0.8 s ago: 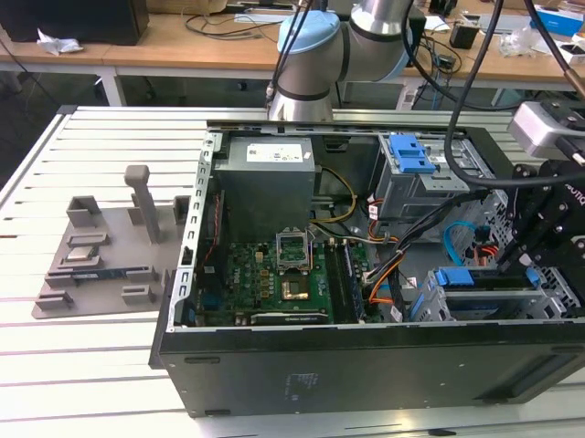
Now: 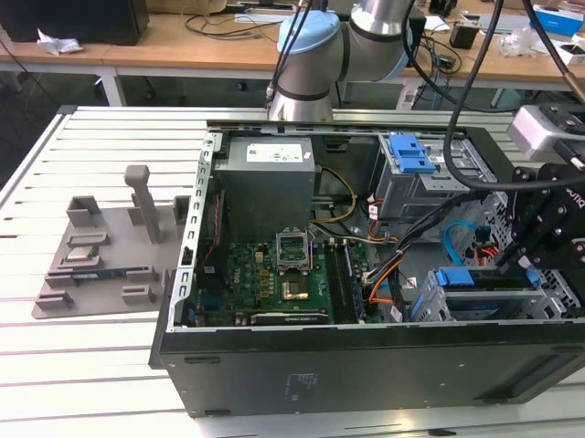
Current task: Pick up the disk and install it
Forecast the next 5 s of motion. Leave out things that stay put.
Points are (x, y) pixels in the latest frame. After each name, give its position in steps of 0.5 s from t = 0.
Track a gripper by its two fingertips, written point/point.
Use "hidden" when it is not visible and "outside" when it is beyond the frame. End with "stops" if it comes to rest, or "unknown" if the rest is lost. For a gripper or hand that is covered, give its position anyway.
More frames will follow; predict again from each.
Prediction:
black two-finger gripper: (497, 267)/(506, 276) (504, 247)/(515, 255) (511, 227)/(524, 235) (513, 219)/(527, 231) (514, 214)/(529, 230) (512, 208)/(528, 227) (493, 209)/(506, 229) (475, 218)/(484, 241) (471, 224)/(480, 246) (469, 228)/(477, 247) (470, 232)/(475, 244)

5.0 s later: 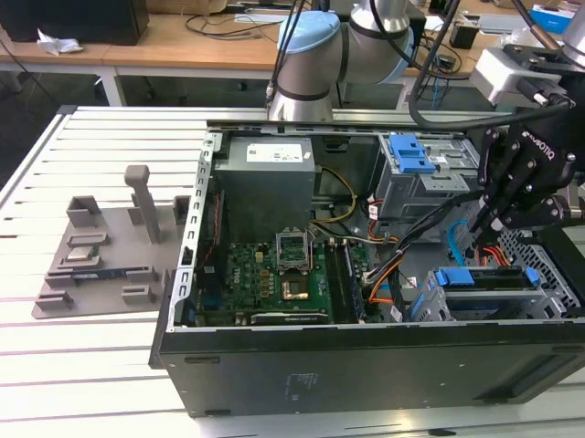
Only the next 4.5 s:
blue SATA cable: (458, 235) (461, 241) (464, 243) (465, 244) (466, 245) stops
black two-finger gripper: (470, 232)/(475, 244) (473, 247)/(481, 256) (476, 254)/(485, 264) (478, 258)/(486, 268) (479, 261)/(487, 272) (479, 263)/(487, 274) (480, 263)/(488, 274) (482, 259)/(490, 271) (487, 247)/(496, 258) (493, 233)/(502, 242)

